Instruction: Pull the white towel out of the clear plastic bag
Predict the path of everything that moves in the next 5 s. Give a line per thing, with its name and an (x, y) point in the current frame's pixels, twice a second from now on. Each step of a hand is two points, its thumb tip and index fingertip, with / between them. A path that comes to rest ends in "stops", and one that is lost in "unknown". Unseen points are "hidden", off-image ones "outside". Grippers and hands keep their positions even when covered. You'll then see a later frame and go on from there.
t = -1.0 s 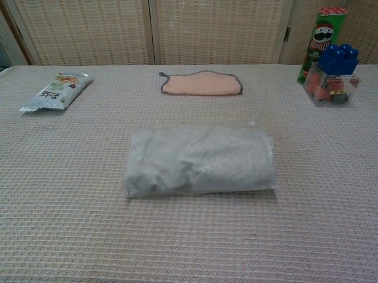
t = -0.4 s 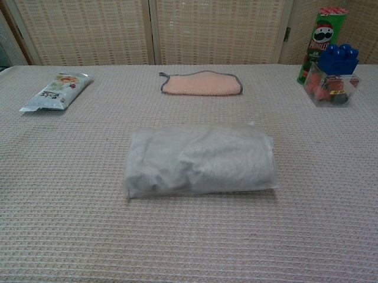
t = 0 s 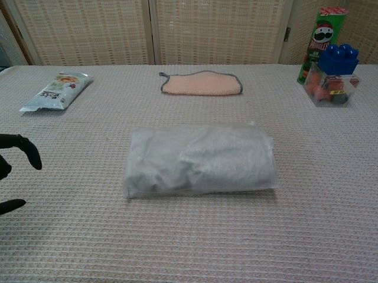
clear plastic bag: (201, 160) (201, 160) (201, 160) (201, 160) (204, 159) (205, 159) (204, 159) (202, 157) (199, 155) (197, 152) (192, 152)
left hand: (25, 202)/(39, 169) (95, 198)/(107, 172) (122, 196)/(133, 168) (129, 193)/(135, 173) (137, 186)/(135, 178) (138, 183)/(133, 181) (134, 181)/(129, 179) (132, 175)/(126, 173) (129, 167)/(123, 164) (126, 158)/(120, 155) (119, 153)/(112, 150)
right hand: outside outside outside outside outside outside (322, 154)/(308, 134) (300, 151)/(289, 132) (277, 150)/(269, 133) (266, 157)/(260, 140) (270, 149)/(267, 140)

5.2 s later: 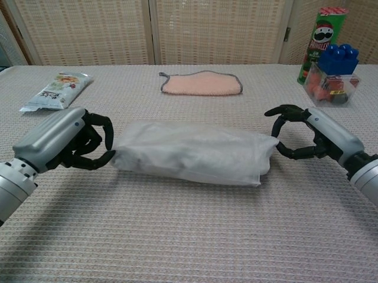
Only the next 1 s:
clear plastic bag: (189, 152) (152, 148) (114, 142)
white towel: (196, 154) (249, 151) (301, 150)
left hand: (115, 152)/(109, 149) (78, 139)/(72, 136) (39, 135)/(32, 132)
right hand: (275, 143)/(273, 139) (336, 118)/(332, 113) outside

